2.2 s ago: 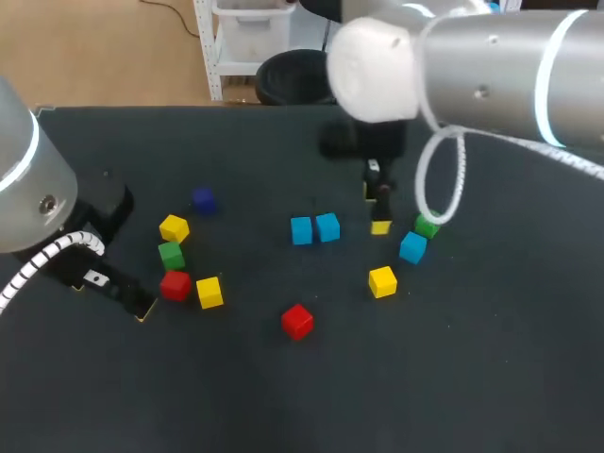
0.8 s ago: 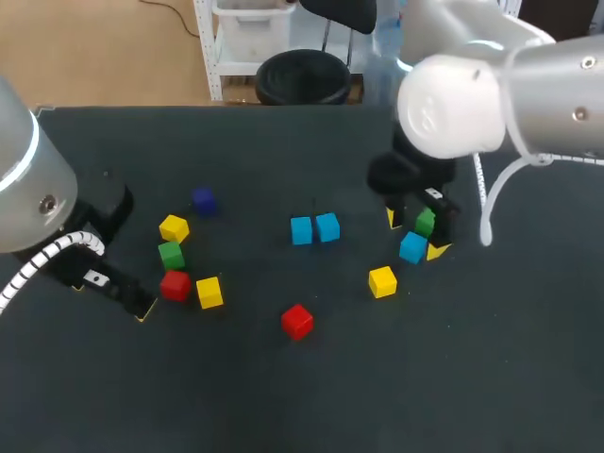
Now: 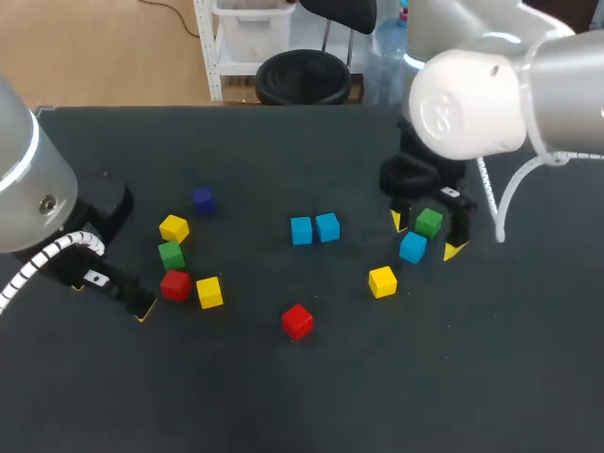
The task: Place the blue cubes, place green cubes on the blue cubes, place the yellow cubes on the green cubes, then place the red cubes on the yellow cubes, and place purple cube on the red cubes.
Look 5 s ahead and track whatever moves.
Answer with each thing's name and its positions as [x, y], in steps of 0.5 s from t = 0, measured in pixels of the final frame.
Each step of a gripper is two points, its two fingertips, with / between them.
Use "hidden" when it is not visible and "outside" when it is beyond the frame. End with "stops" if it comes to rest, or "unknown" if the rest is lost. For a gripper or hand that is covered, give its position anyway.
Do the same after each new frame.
blue cube: [412, 248] [412, 248] [412, 248] [412, 248] [413, 252] [382, 239] [363, 227] [358, 224] [360, 223] [359, 226] [357, 227]
robot's right gripper: [448, 255]/[405, 229] [435, 260]/[392, 234] [437, 260]/[396, 234] [440, 268]/[399, 240] [424, 261]/[410, 251] [396, 250]/[387, 238] [371, 236]/[365, 223] [364, 232]/[359, 219] [366, 232]/[362, 219] [363, 236]/[360, 224] [362, 238]/[358, 225]

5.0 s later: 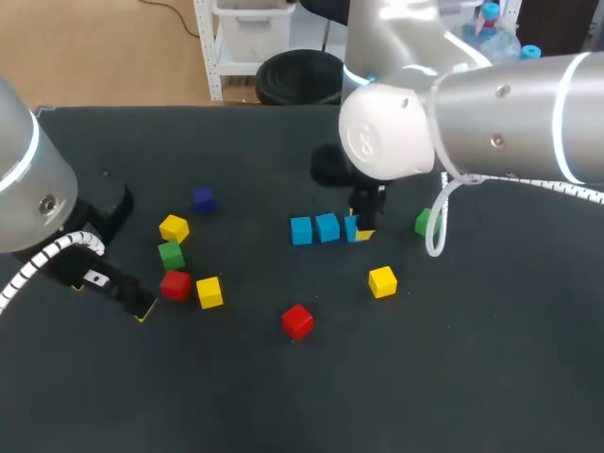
robot's right gripper: [362, 238]/[358, 225] [359, 235]/[354, 222] [360, 234]/[355, 222] [358, 234]/[353, 222] [358, 233]/[353, 221] [359, 233]/[354, 221] [360, 235]/[355, 223] [362, 239]/[354, 217] [387, 228]/[379, 191] [416, 232]/[412, 193] [406, 244]/[406, 203]

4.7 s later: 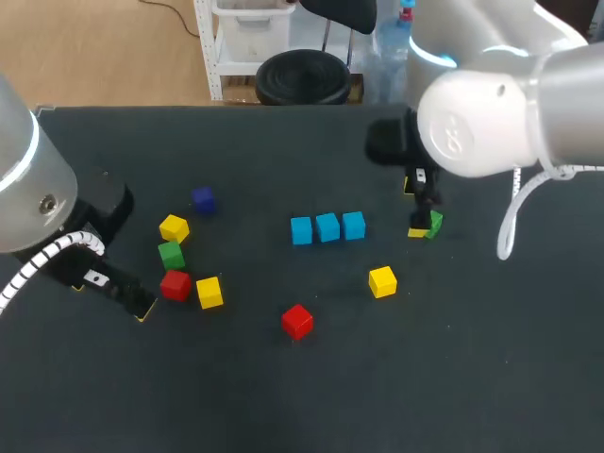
green cube: [428, 224] [428, 224] [428, 224] [428, 224] [428, 224] [431, 220] [429, 221] [427, 223] [427, 223] [426, 221] [416, 218]
robot's right gripper: [416, 234]/[412, 194] [414, 244]/[419, 205] [426, 232]/[438, 194] [423, 235]/[435, 200] [416, 238]/[428, 205] [421, 229]/[427, 215] [417, 230]/[421, 212] [420, 238]/[431, 204] [420, 241]/[437, 208] [424, 232]/[430, 220] [410, 221]/[411, 208]

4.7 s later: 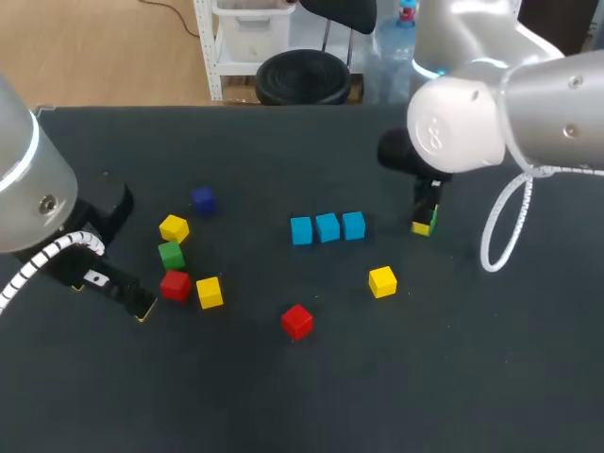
green cube: [426, 220] [410, 216] [394, 212] [374, 210] [350, 210] [345, 212] stops
robot's right gripper: [424, 231]/[429, 220] [392, 216]/[391, 203] [391, 219]/[390, 205] [359, 223]/[355, 208] [347, 219]/[343, 206] stops

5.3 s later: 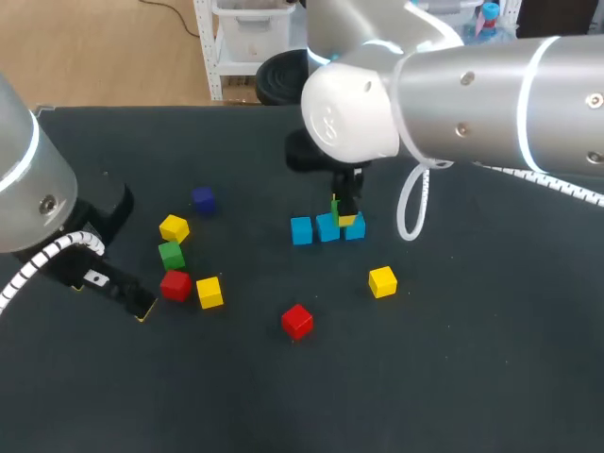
robot's left gripper: [82, 283]/[140, 312] [82, 283]/[140, 312] [82, 283]/[140, 312] [82, 283]/[139, 312] [82, 283]/[140, 312] [100, 238]/[152, 277] [148, 224]/[193, 260] [144, 201]/[184, 242] [155, 218]/[189, 253] [162, 234]/[196, 271] [157, 229]/[188, 268]
robot's right gripper: [345, 223]/[342, 210] [347, 229]/[338, 195] [375, 207]/[371, 167] [442, 218]/[434, 177] [462, 221]/[457, 179] stops

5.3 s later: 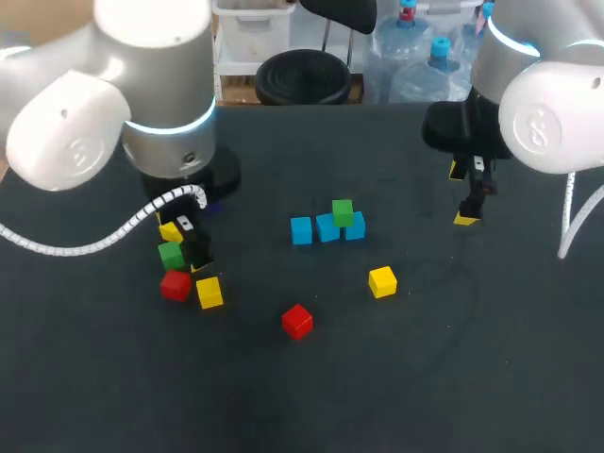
green cube: [172, 256] [172, 256] [172, 256] [172, 256] [172, 256] [172, 256] [172, 256] [172, 256] [179, 251] [195, 242] [207, 237]
robot's left gripper: [166, 222]/[195, 265] [157, 236]/[184, 276] [157, 230]/[183, 269] [160, 230]/[186, 266] [159, 228]/[186, 265] [156, 230]/[183, 267] [156, 233]/[184, 270] [157, 236]/[184, 273] [167, 247]/[176, 261] [183, 228]/[191, 242] [203, 222]/[211, 239]

